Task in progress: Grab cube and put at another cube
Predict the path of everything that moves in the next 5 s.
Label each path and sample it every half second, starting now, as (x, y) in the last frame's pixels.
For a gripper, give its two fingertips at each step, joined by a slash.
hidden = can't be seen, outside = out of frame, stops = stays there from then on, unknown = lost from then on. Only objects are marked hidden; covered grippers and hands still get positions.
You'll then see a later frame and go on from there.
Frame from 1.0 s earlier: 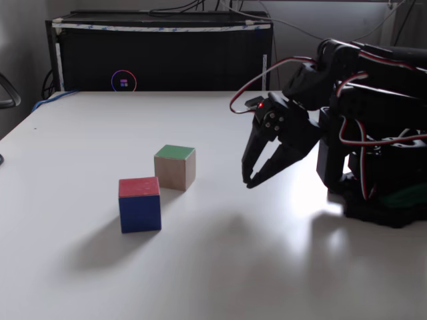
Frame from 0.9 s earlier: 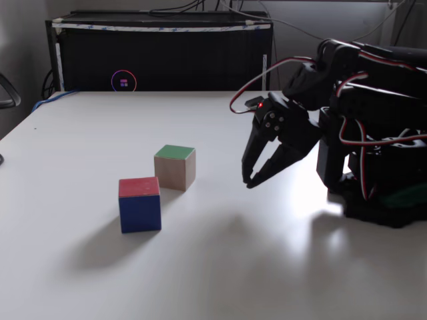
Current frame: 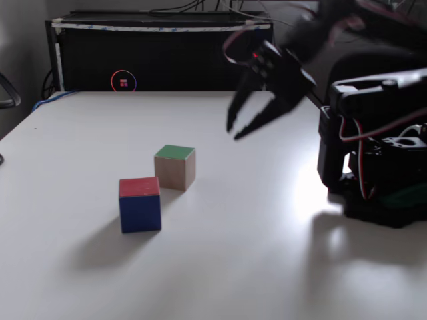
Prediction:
wooden cube with green top: (175, 167) (175, 167) (175, 167) (173, 167) (175, 168) (173, 167) (173, 165) (174, 153) (163, 154) (152, 156) (142, 159)
gripper: (233, 138)/(230, 135) (207, 141)/(167, 123) (189, 159)/(150, 145) (186, 174)/(148, 161) (187, 184)/(151, 172) (187, 186)/(154, 175) (183, 179)/(157, 170) (187, 170)/(157, 159) (179, 153)/(147, 140) (166, 172)/(132, 161) (155, 175)/(120, 165)

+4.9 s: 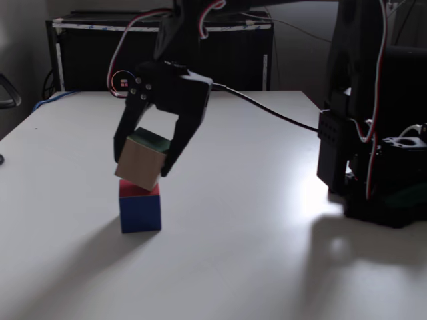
wooden cube with green top: (143, 159) (138, 160) (135, 160) stops
gripper: (157, 176)/(123, 165) (151, 175)/(117, 164) (149, 178)/(115, 168) (151, 176)/(116, 166) (157, 175)/(110, 161) (160, 172)/(111, 158) (174, 143)/(118, 125) (205, 120)/(160, 85) (219, 153)/(196, 129) (233, 176)/(233, 176) (248, 182)/(248, 182)

